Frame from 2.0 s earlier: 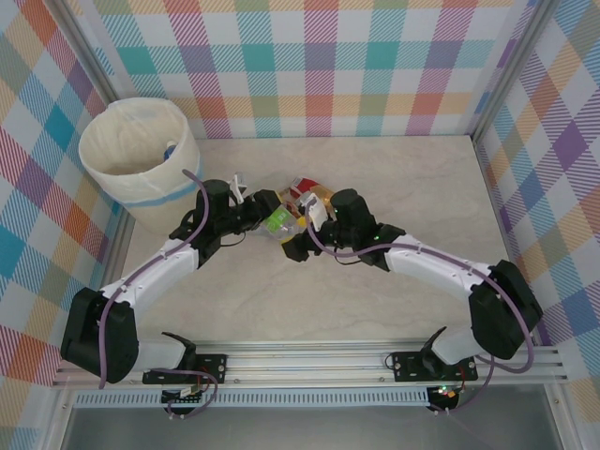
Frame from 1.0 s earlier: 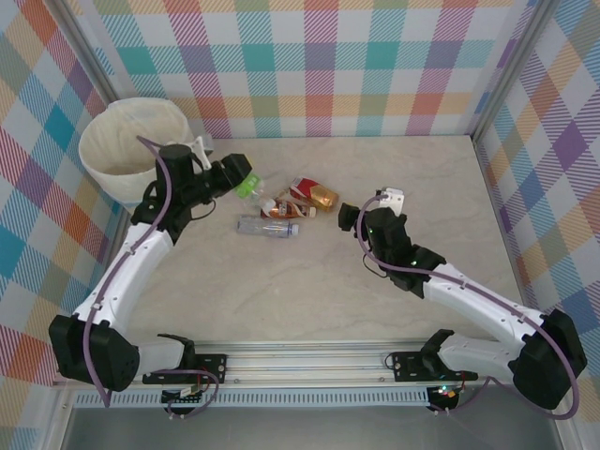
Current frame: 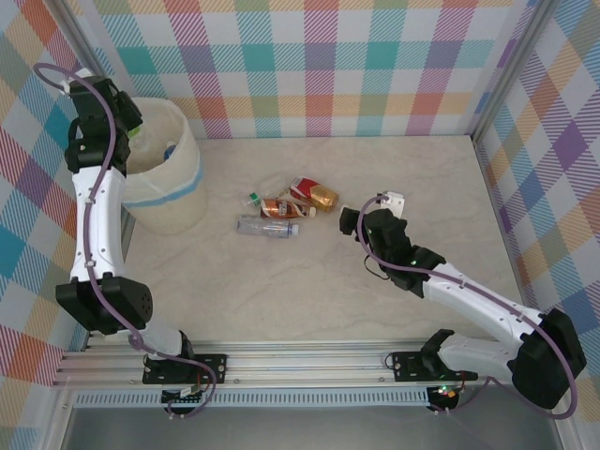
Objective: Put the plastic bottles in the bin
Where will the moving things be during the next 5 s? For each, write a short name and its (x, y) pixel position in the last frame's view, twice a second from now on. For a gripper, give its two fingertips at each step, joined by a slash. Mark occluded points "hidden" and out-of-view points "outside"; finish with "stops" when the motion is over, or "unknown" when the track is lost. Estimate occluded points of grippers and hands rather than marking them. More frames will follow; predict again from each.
bottle with lime green label: (137, 137) hidden hidden hidden (145, 152) stops
clear water bottle with white cap: (267, 228) (267, 228) (267, 228) (267, 228) (267, 228) (267, 228) (266, 229) (263, 231) (262, 235) (262, 234) (255, 215)
robot's left gripper: (99, 115)/(119, 103) (96, 139)/(130, 116) (115, 136)/(147, 115) (195, 154)/(228, 138) (241, 205)/(266, 184) (250, 239)/(263, 210) (255, 243)/(262, 220) (249, 240)/(256, 219) (249, 239)/(259, 223) (255, 236)/(266, 228) (249, 213)/(261, 209)
robot's right gripper: (350, 210)/(384, 217) (351, 210)/(384, 218) (351, 210)/(384, 219) (350, 212)/(384, 220) (349, 213)/(382, 221) (349, 214)/(382, 221) (353, 214)/(387, 222) (358, 219)/(391, 226) (359, 219)/(392, 227) (358, 219)/(392, 227) (356, 214)/(387, 222)

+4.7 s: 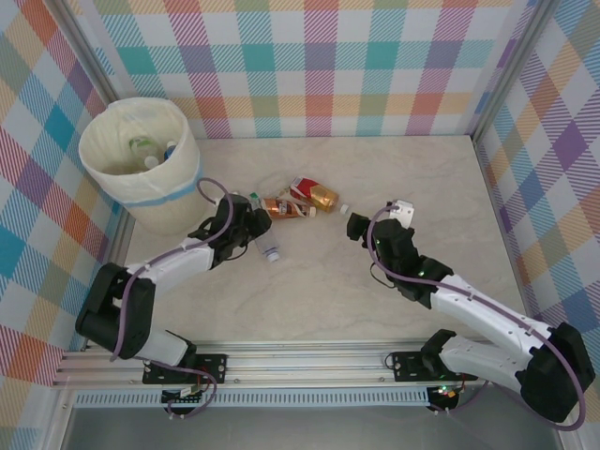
clear water bottle with white cap: (261, 230) (250, 202) (217, 159) (156, 127) (134, 126) (144, 130) (158, 136) (166, 139) stops
robot's left gripper: (254, 225)/(265, 219) (244, 195)/(255, 192) (209, 150)/(221, 146) (142, 120)/(155, 113) (108, 109)/(118, 100) (145, 127)/(163, 113) (141, 124)/(168, 104) (153, 118)/(179, 97) (190, 137)/(215, 119) (194, 163)/(218, 146) (192, 170)/(216, 154)
robot's right gripper: (358, 215)/(391, 224) (351, 209)/(382, 216) (327, 208)/(357, 209) (322, 207)/(352, 209) (323, 211)/(352, 211) (323, 213)/(353, 213) (316, 216)/(347, 212) (318, 209)/(347, 200) (329, 203)/(354, 193) (322, 204)/(342, 193) (315, 206)/(332, 198)

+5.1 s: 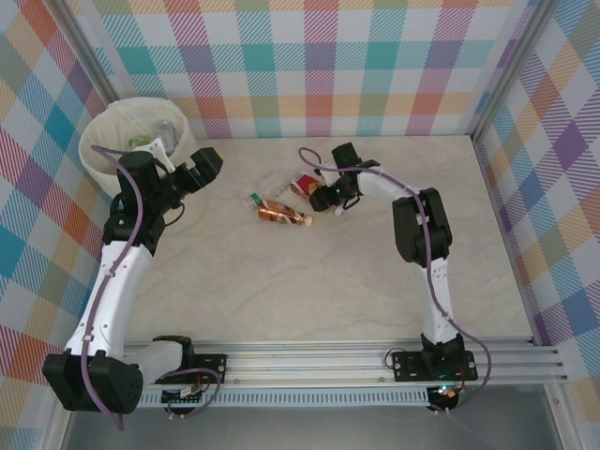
bottle with lime green label: (143, 152) (143, 152) (143, 152) (143, 152) hidden (137, 151) (131, 152) (129, 155) hidden hidden hidden
clear water bottle with white cap: (166, 139) (166, 139) (166, 139) (166, 139) (166, 139) (159, 141) (151, 140) (146, 139) hidden hidden hidden
red and gold bottle: (315, 192) (323, 196) (292, 199) (262, 192) (183, 133) (148, 130) (132, 127) (110, 128) (117, 135) (125, 143) (132, 149)
brown coffee bottle: (282, 214) (281, 223) (281, 223) (281, 219) (281, 216) (281, 218) (283, 213) (285, 204) (272, 196) (258, 187) (243, 179)
robot's left gripper: (192, 170)/(216, 154) (209, 174)/(228, 158) (261, 196)/(281, 182) (241, 177)/(254, 165) (153, 116)/(170, 102) (112, 125)/(128, 106) (111, 119)/(120, 99) (72, 123)/(81, 101) (98, 150)/(119, 119) (185, 161)/(214, 144) (232, 186)/(259, 172)
robot's right gripper: (316, 205)/(331, 199) (323, 210)/(339, 204) (289, 217)/(301, 207) (284, 218)/(300, 201) (299, 223)/(312, 204) (298, 231)/(306, 216) (301, 228)/(305, 220) (304, 223)/(308, 215) (292, 209)/(297, 201) (277, 210)/(282, 202) (264, 207)/(267, 199)

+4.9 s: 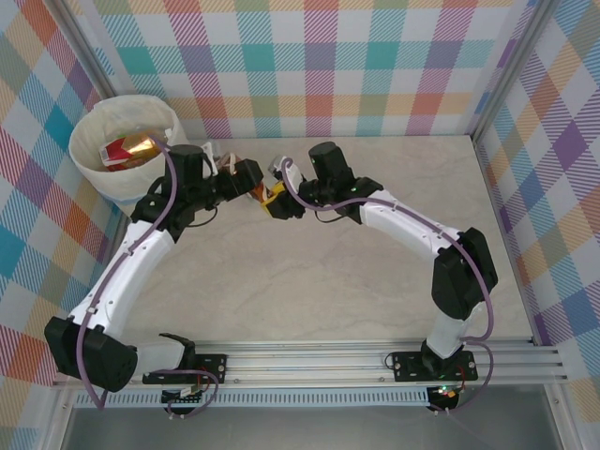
brown coffee bottle: (246, 180) (229, 174) (200, 160) (116, 115) (113, 116) (117, 115) (137, 122) (149, 119) stops
clear bottle with green neck band: (266, 191) (266, 191) (266, 191) (266, 191) (265, 192) (262, 187) (257, 180) (264, 179) (262, 170) (247, 169) (172, 142)
robot's left gripper: (232, 185)/(259, 172) (239, 170)/(254, 163) (185, 152)/(199, 143) (102, 116)/(117, 102) (87, 115)/(100, 101) (91, 109)/(103, 94) (103, 125)/(118, 95) (95, 136)/(118, 106) (186, 149)/(211, 130) (233, 153)/(243, 146) (169, 127)/(179, 118)
robot's right gripper: (264, 206)/(267, 198) (264, 207)/(268, 199) (273, 200)/(285, 176) (273, 197)/(283, 174) (273, 205)/(282, 183) (274, 203)/(280, 191) (270, 199)/(276, 184) (276, 201)/(284, 184) (270, 195)/(278, 179) (254, 195)/(261, 179) (260, 198)/(276, 170)

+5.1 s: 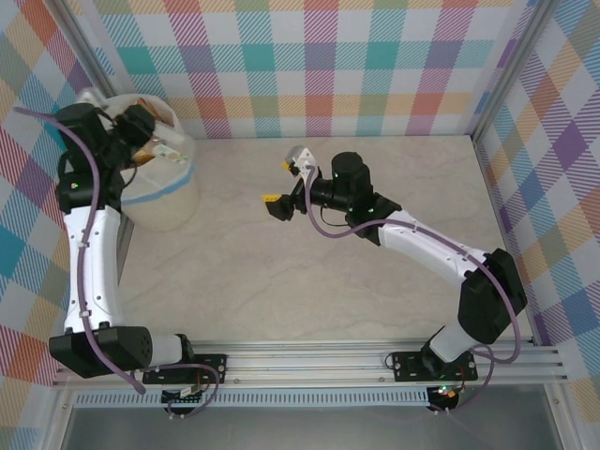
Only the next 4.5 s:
clear bottle with green neck band: (157, 137) (130, 138) (103, 140) (105, 136) (122, 132) stops
robot's left gripper: (136, 123)/(147, 113) (40, 119)/(53, 107) (54, 125)/(69, 116) (88, 116)/(126, 104) (99, 94)/(140, 83) (104, 66)/(143, 52) (137, 140)/(165, 122) (161, 229)/(190, 215) (185, 230)/(216, 225) (186, 224)/(217, 219)
robot's right gripper: (264, 196)/(282, 167) (275, 198)/(300, 175) (276, 198)/(301, 177) (278, 202)/(303, 182) (281, 200)/(307, 181) (341, 198)/(374, 187) (406, 224)/(440, 228) (392, 222)/(422, 220) (396, 218)/(427, 218) (395, 218)/(426, 217)

